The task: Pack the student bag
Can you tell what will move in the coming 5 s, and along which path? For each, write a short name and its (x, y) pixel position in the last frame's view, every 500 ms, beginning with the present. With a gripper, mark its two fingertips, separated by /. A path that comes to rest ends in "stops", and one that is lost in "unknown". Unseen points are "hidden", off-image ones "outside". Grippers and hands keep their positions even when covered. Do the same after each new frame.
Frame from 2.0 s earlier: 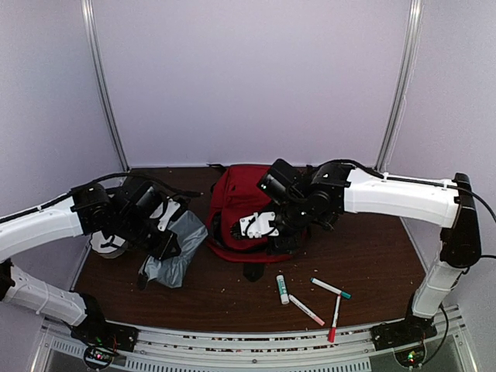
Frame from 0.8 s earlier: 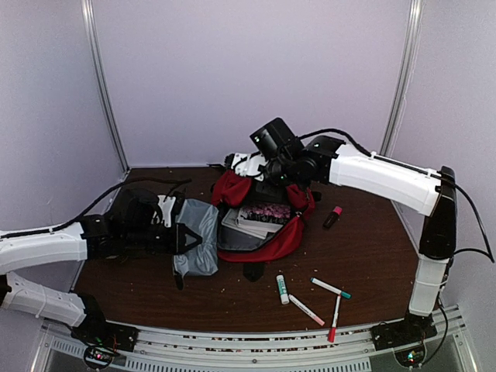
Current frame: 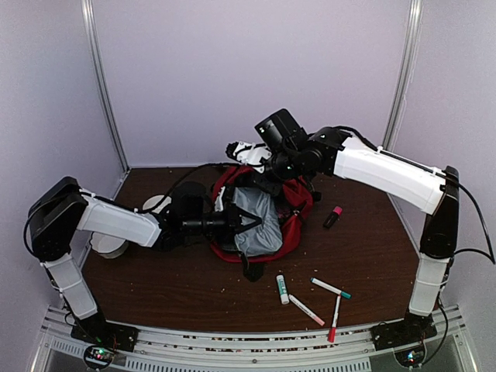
grey fabric pouch: (256, 222) (247, 206) (257, 201) (264, 201) (261, 207) (260, 209) (259, 210) hidden hidden hidden hidden
robot's left gripper: (258, 222)/(259, 221) (244, 204)/(245, 203) (259, 195)/(259, 193) (260, 203)/(262, 189) (235, 223)/(241, 214) (228, 241)/(238, 254) (253, 238)/(259, 255) (261, 236)/(261, 236) (267, 235)/(267, 235) (250, 238)/(250, 238) (212, 254)/(218, 267)
robot's right gripper: (256, 177)/(257, 176) (255, 180)/(255, 179) (254, 179)/(255, 178) (257, 180)/(257, 179) (252, 197)/(252, 196) (248, 208)/(249, 207) (248, 205)/(249, 204) (249, 204)/(249, 204) (250, 200)/(251, 200) (261, 208)/(265, 200) (311, 240)/(310, 227)

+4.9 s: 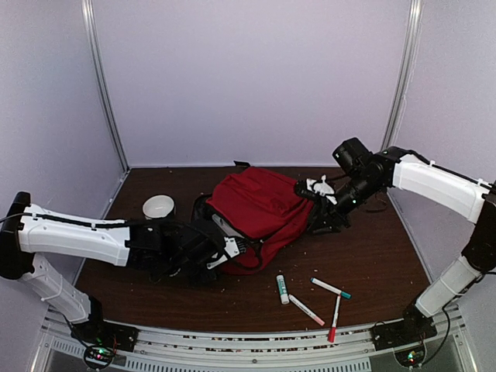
robot's left gripper: (213, 256)/(217, 267) (242, 247)/(252, 257) (260, 253)/(270, 262) (260, 254)/(268, 260) (260, 255)/(267, 260) (259, 251)/(259, 251) (251, 248)/(251, 248) (257, 249)/(257, 249) (255, 246)/(255, 246) (242, 250)/(242, 250) (238, 245)/(238, 245)
robot's right gripper: (309, 233)/(308, 220) (301, 236)/(300, 224) (300, 237)/(299, 225) (300, 236)/(299, 225) (300, 236)/(299, 225) (303, 235)/(302, 224) (301, 242)/(299, 227) (272, 242)/(270, 222) (266, 236)/(265, 228) (281, 239)/(280, 238) (303, 234)/(302, 228)

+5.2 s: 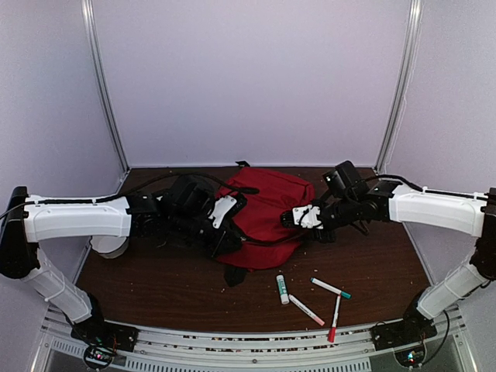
red backpack: (262, 218) (262, 218) (262, 219) (267, 220) (271, 222) (271, 224) (270, 224) (271, 224) (267, 227) (267, 228) (263, 229)
white and green glue stick: (282, 289) (282, 289) (282, 289) (283, 289) (286, 289) (287, 289) (287, 289) (290, 290) (307, 294) stops
white marker with pink cap: (307, 310) (307, 310) (307, 310) (307, 310) (307, 310) (307, 310) (307, 310) (308, 311) (323, 315) stops
robot's left gripper: (240, 246)/(240, 246) (242, 249)/(242, 249) (236, 250)/(236, 250) (228, 240)/(228, 240) (228, 238)/(228, 238) (239, 242)/(239, 242) (240, 246)/(240, 246) (234, 248)/(234, 248) (216, 237)/(216, 237) (220, 234)/(220, 234) (193, 208)/(204, 213)
robot's right gripper: (294, 240)/(292, 226) (259, 258)/(257, 243) (262, 251)/(262, 250) (298, 250)/(297, 249) (312, 244)/(311, 239) (269, 255)/(266, 241) (253, 261)/(252, 247) (258, 253)/(258, 252) (282, 266)/(281, 265) (287, 268)/(286, 267) (271, 265)/(270, 264)

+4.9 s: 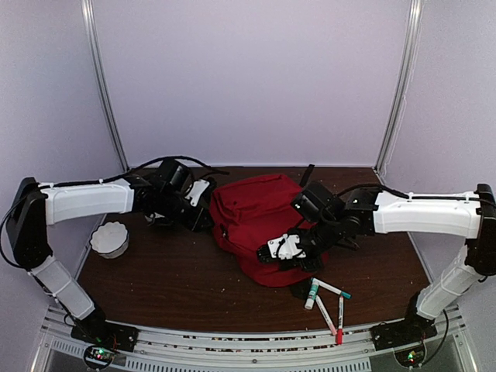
red backpack: (265, 229) (259, 231) (253, 245) (251, 250) (250, 250) (251, 253) (251, 260) (252, 264) stops
robot's left gripper: (207, 223)/(214, 225) (179, 201)/(192, 208) (183, 207)/(194, 213) (194, 196)/(206, 203) (226, 204)/(233, 208) (239, 229)/(244, 233) (239, 246)/(244, 252) (238, 228)/(243, 235) (236, 218)/(244, 225) (240, 221)/(248, 232) (243, 211)/(246, 215)
robot's right gripper: (280, 269)/(279, 268) (234, 259)/(234, 258) (218, 303)/(213, 290) (268, 247)/(266, 227) (293, 213)/(297, 203) (277, 221)/(282, 212) (274, 242)/(276, 232) (271, 237)/(274, 224) (264, 225)/(266, 221) (262, 210)/(263, 209) (262, 208)/(264, 205)

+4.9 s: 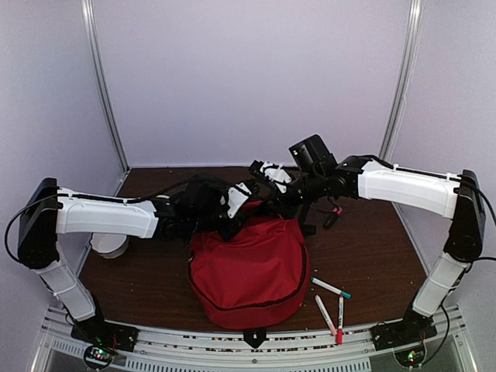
black highlighter with pink cap: (332, 217) (332, 217) (332, 217) hidden (332, 217) (332, 217) (332, 217) (332, 217) (335, 220) (340, 224) (343, 226)
robot's left gripper: (242, 211)/(247, 217) (246, 206)/(246, 206) (243, 207)/(243, 207) (238, 203)/(239, 203) (239, 203)/(240, 205) (240, 204)/(241, 205) (240, 204)/(242, 206) stops
robot's right gripper: (261, 207)/(262, 205) (273, 219)/(275, 208) (254, 233)/(255, 221) (247, 256)/(246, 249) (257, 239)/(256, 224) (320, 244)/(321, 231) (343, 238)/(342, 224) (340, 226)/(332, 211) (334, 221)/(327, 208) (344, 226)/(340, 218) (347, 233)/(346, 227)

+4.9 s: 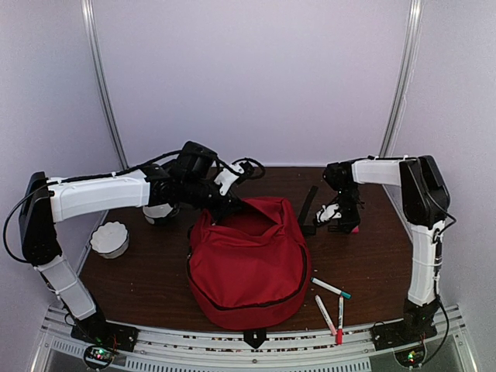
red backpack: (248, 263) (249, 263) (250, 263) (250, 263) (250, 263) (250, 263) (249, 263) (239, 260) (233, 258) stops
black highlighter with pink cap: (344, 229) (324, 210) hidden hidden hidden hidden hidden hidden hidden hidden hidden
robot's right gripper: (347, 232)/(346, 226) (332, 206)/(332, 199) (269, 224)/(267, 213) (251, 220)/(249, 210) (259, 228)/(257, 212) (287, 216)/(287, 199) (334, 276)/(331, 262) (292, 284)/(288, 273) (297, 285)/(291, 270) (309, 294)/(301, 279) (304, 297)/(295, 284)

